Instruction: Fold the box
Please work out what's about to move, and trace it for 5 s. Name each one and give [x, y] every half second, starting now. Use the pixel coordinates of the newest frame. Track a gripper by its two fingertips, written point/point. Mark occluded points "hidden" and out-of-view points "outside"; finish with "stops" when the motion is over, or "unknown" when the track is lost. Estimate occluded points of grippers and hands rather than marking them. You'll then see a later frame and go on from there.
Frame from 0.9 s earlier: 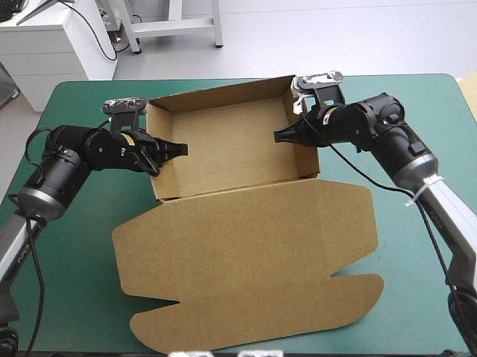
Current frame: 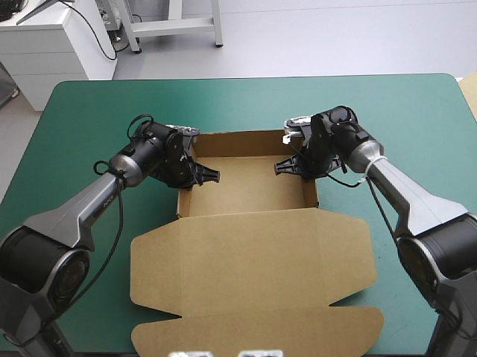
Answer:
brown cardboard box: [253, 248] [250, 251] [256, 249] [256, 249] [256, 249] [263, 246] [272, 242] [297, 236] [386, 224] [427, 220] [436, 223]
left gripper: [186, 178]/[192, 178] [190, 182]/[195, 182] [178, 177]/[204, 183] [145, 166]/[175, 171] [124, 266]/[139, 288] [122, 294]/[133, 312] [123, 305]/[134, 314] [124, 313]/[134, 315] stops
right gripper: [303, 176]/[309, 175] [299, 184]/[306, 183] [302, 174]/[320, 171] [302, 165]/[325, 162] [300, 179]/[313, 176] [309, 178]/[318, 176] [319, 175]/[327, 173] [328, 172]/[334, 170] outside outside outside

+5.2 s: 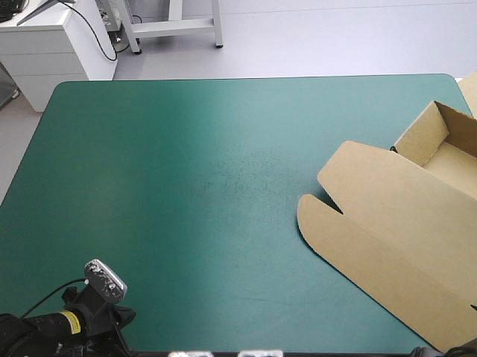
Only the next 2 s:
right gripper: outside outside [435, 244]/[472, 244] [412, 290]/[446, 292] [408, 294]/[441, 295]

